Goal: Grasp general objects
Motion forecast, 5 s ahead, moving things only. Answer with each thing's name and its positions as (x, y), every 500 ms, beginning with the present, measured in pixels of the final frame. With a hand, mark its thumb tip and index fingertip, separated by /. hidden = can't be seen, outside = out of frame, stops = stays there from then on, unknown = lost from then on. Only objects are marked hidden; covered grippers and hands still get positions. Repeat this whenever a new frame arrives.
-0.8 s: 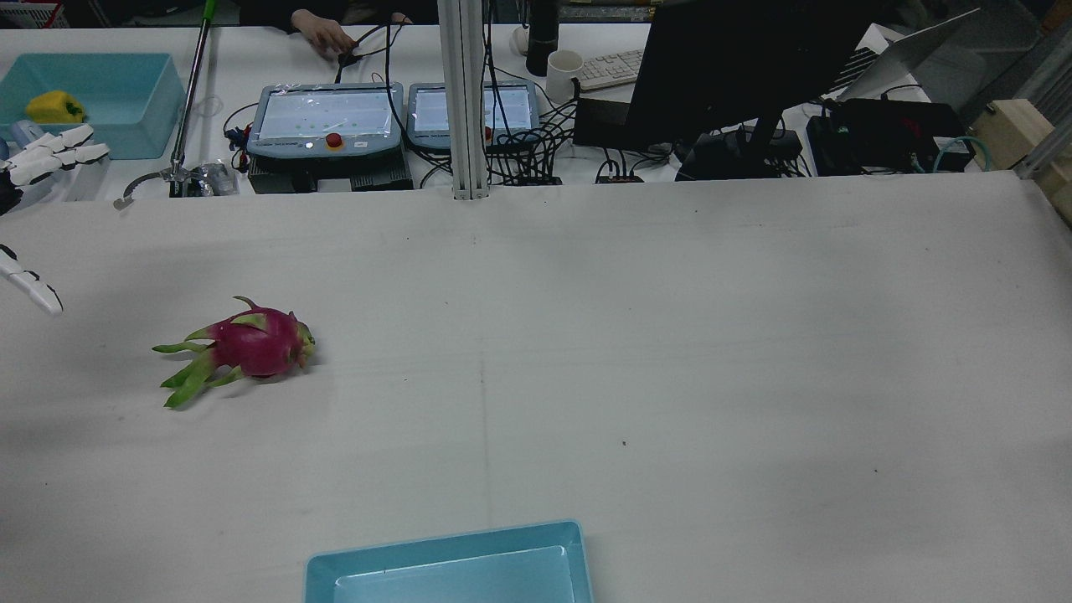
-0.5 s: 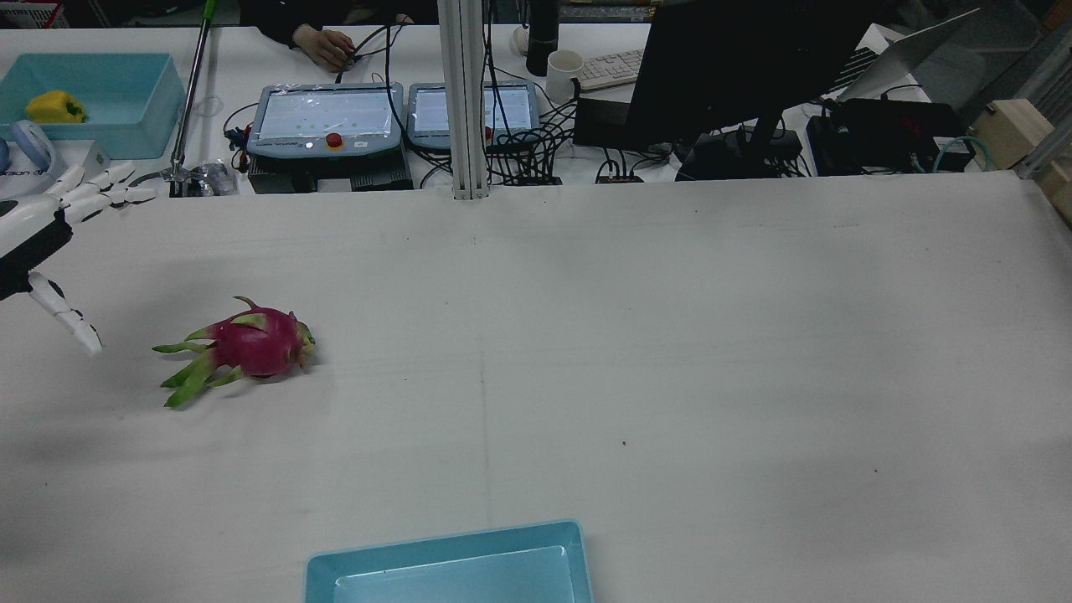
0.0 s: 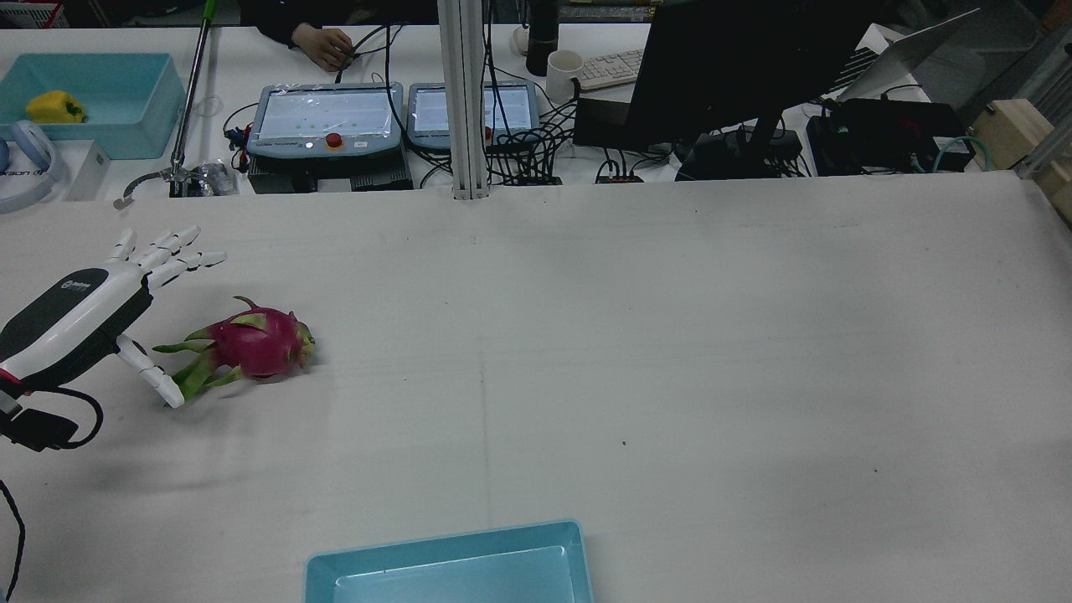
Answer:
pink dragon fruit: (251, 345) (251, 345) (251, 345) (251, 345) (251, 345) (251, 345) (251, 345) (248, 350) (272, 332) (314, 359) (347, 432)
left white five-fingered robot hand: (179, 404)/(226, 256) (221, 400)/(259, 260) (245, 402)/(279, 268) (257, 407)/(289, 278) (263, 404)/(296, 276) (269, 399)/(287, 286) (265, 396)/(273, 302) (265, 397)/(259, 311) (293, 372)/(283, 294) (332, 402)/(340, 318) (356, 484)/(385, 390)

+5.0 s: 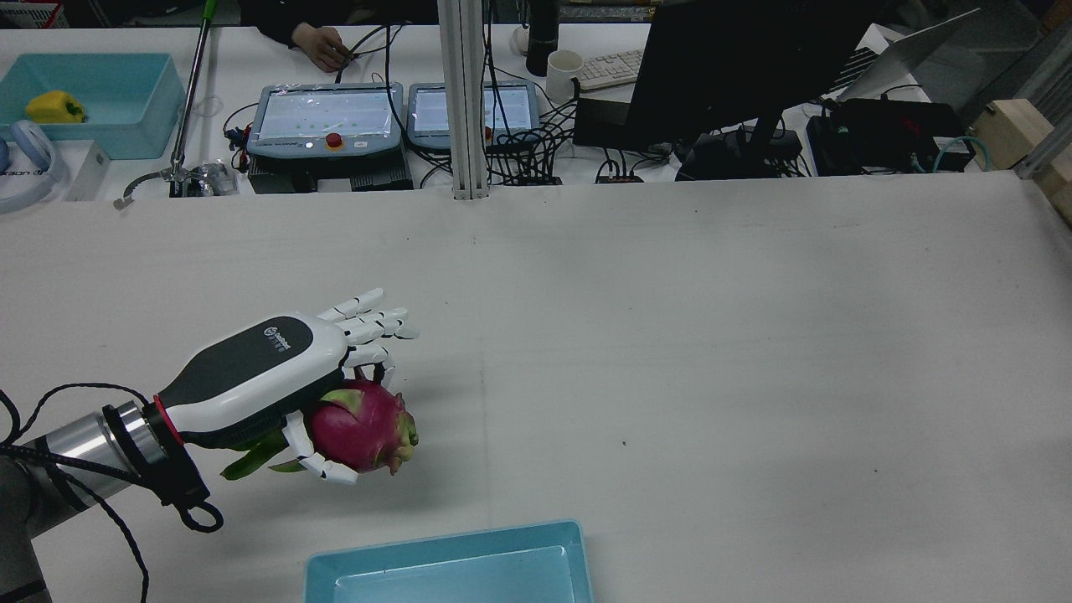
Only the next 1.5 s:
pink dragon fruit: (347, 427) (361, 513) (374, 572) (378, 599)
left white five-fingered robot hand: (355, 479)/(384, 385) (363, 570)/(403, 464) (372, 600)/(419, 526) (377, 601)/(426, 574)

